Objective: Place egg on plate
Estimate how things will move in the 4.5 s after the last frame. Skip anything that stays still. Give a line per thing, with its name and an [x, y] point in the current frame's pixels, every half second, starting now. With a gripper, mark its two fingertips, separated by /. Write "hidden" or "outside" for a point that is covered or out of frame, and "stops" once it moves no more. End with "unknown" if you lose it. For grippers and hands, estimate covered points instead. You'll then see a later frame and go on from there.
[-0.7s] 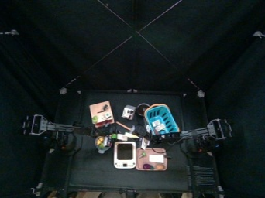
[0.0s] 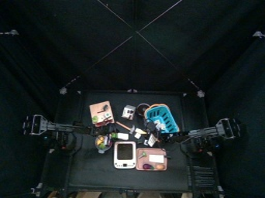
blue basket with orange handles: [161, 123] [161, 123] [161, 123] [161, 123] [162, 123] [163, 122] [163, 120] [164, 117] stops
robot's left gripper: [122, 132]/[121, 140] [119, 129]/[118, 138] [115, 127]/[114, 136] stops
robot's right gripper: [144, 137]/[146, 132] [152, 134]/[155, 130] [153, 134]/[156, 130] [157, 153]/[158, 148] [155, 156]/[157, 151] [156, 154]/[158, 149] [157, 144]/[160, 139] [155, 147]/[158, 143] [154, 157]/[156, 151] [154, 157]/[157, 150]

